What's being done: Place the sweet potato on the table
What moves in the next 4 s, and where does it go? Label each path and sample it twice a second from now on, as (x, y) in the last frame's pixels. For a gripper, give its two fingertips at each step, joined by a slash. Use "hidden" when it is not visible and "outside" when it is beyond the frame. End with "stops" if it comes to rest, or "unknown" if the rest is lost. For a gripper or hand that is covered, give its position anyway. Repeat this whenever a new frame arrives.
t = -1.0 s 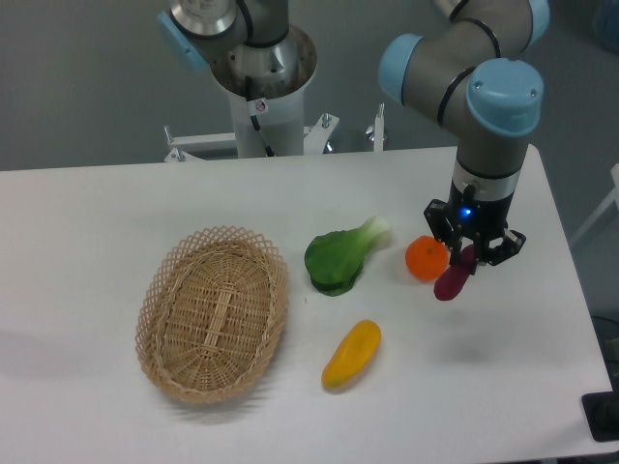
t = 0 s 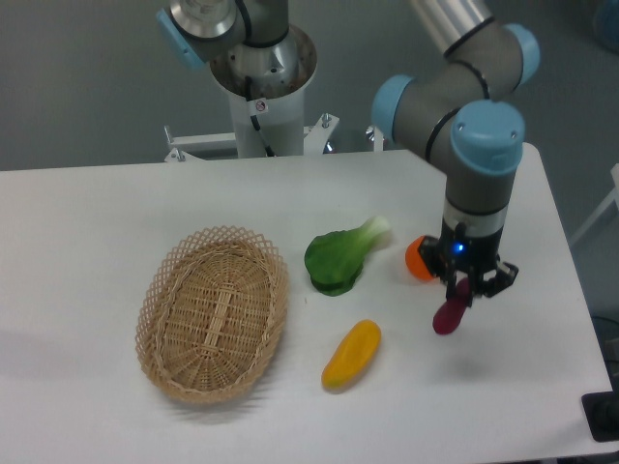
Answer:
purple sweet potato: (453, 306) (449, 340) (440, 357) (432, 358) stops
gripper: (467, 299)/(450, 292) (468, 349)/(451, 343) (453, 355)/(436, 347) (458, 358)/(427, 343) (486, 351)/(431, 332) (516, 324)/(454, 309) (531, 245)/(473, 223) (535, 225)/(483, 195) (530, 227)/(478, 198)

